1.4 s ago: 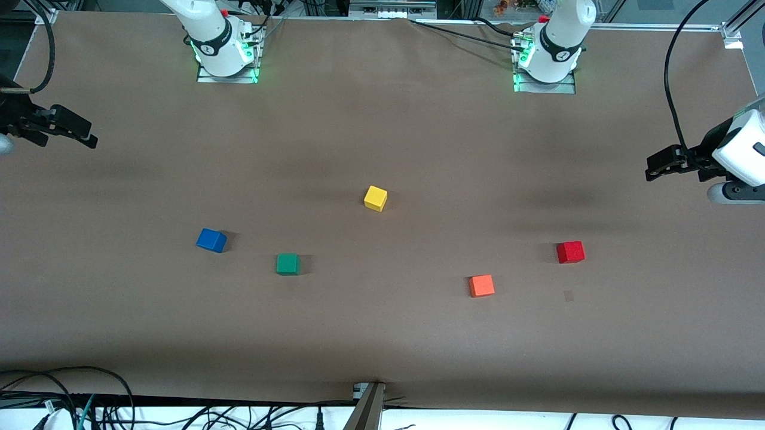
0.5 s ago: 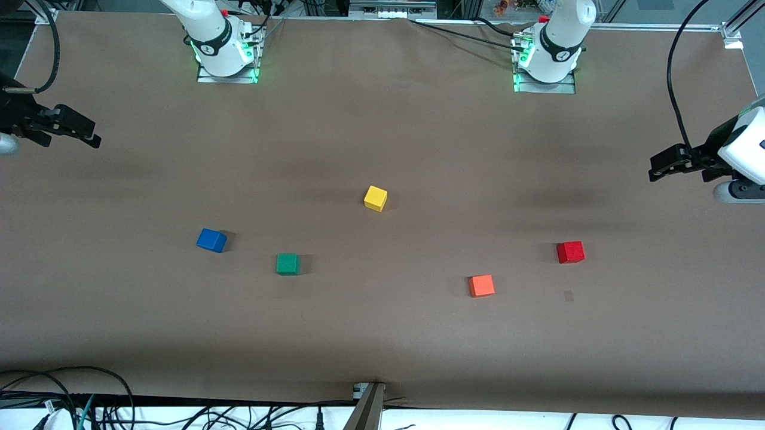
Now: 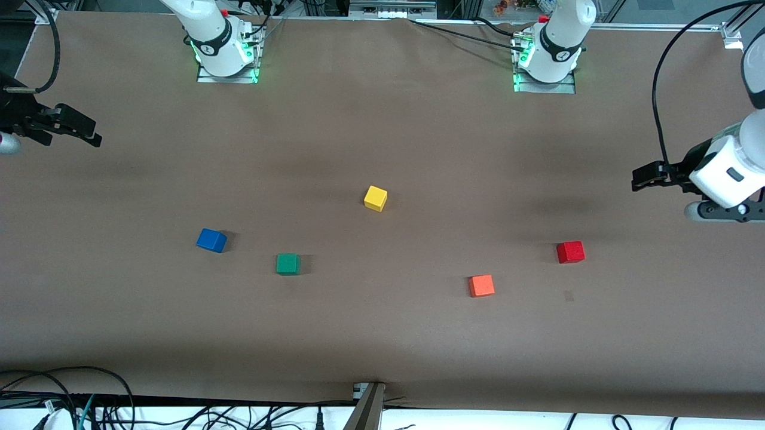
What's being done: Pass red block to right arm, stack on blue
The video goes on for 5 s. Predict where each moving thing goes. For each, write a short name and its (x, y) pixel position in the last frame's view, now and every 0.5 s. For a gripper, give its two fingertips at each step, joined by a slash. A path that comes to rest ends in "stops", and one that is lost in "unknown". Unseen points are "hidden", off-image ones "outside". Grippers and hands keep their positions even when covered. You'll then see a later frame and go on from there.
red block: (570, 252) (570, 252) (570, 252) (570, 252) (570, 252) (570, 252) (563, 252) (545, 253) (526, 253) (464, 230) (397, 205)
robot's left gripper: (634, 186)/(681, 187) (611, 207)/(653, 208) (580, 222)/(616, 223) (566, 237)/(599, 238) (558, 249)/(590, 249) (562, 251)/(582, 252) (571, 256)/(590, 259) (569, 261)/(588, 269) (522, 243)/(536, 259) (469, 220)/(474, 242) (400, 193)/(399, 217)
robot's right gripper: (52, 141)/(98, 143) (51, 140)/(96, 142) (51, 140)/(96, 141) (53, 140)/(98, 142) (58, 142)/(103, 143) (53, 141)/(98, 143) (54, 142)/(99, 144) (62, 137)/(105, 139) (64, 137)/(107, 142) (91, 140)/(130, 142) (176, 161)/(198, 163)

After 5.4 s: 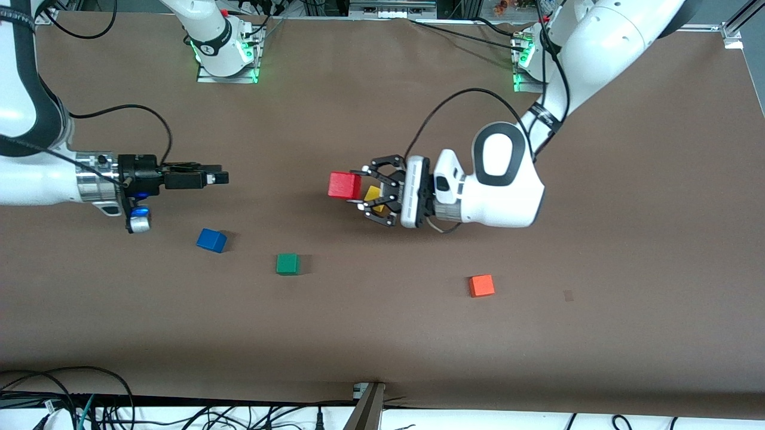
red block: (345, 185) (319, 172) (295, 160) (297, 163) (298, 165) (298, 167) (272, 171) (240, 177) (200, 202) (197, 219) (205, 231)
robot's left gripper: (352, 174)/(349, 199) (329, 163)/(326, 189) (302, 148)/(300, 175) (303, 150)/(301, 177) (303, 152)/(301, 178) (310, 147)/(307, 193) (364, 187)/(363, 233) (465, 208)/(462, 252) (585, 221)/(595, 262) (675, 205)/(710, 240) (690, 191)/(732, 224)
robot's right gripper: (221, 170)/(228, 177) (261, 164)/(256, 177) (285, 154)/(280, 163) (289, 155)/(284, 164) (303, 161)/(302, 165) (304, 161)/(302, 165) (283, 165)/(289, 166) (232, 175)/(248, 172) (189, 203)/(209, 200) (185, 217)/(206, 214) (192, 230)/(212, 225)

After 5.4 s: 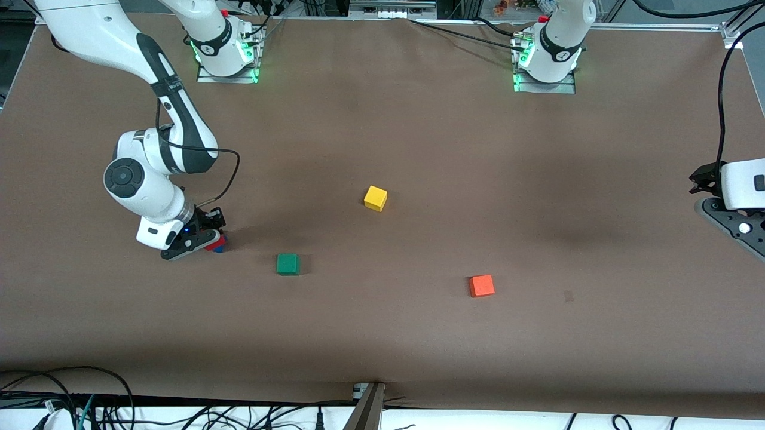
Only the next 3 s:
robot's left gripper: (697, 190)/(740, 223) (703, 186)/(756, 209) (680, 160)/(736, 160) (655, 167)/(701, 161) (660, 167)/(706, 161) stops
robot's right gripper: (199, 240)/(217, 232) (199, 241)/(217, 232) (192, 242)/(213, 232) (169, 239)/(204, 228) (129, 190)/(172, 188) (50, 145)/(101, 149) (55, 149)/(100, 154)

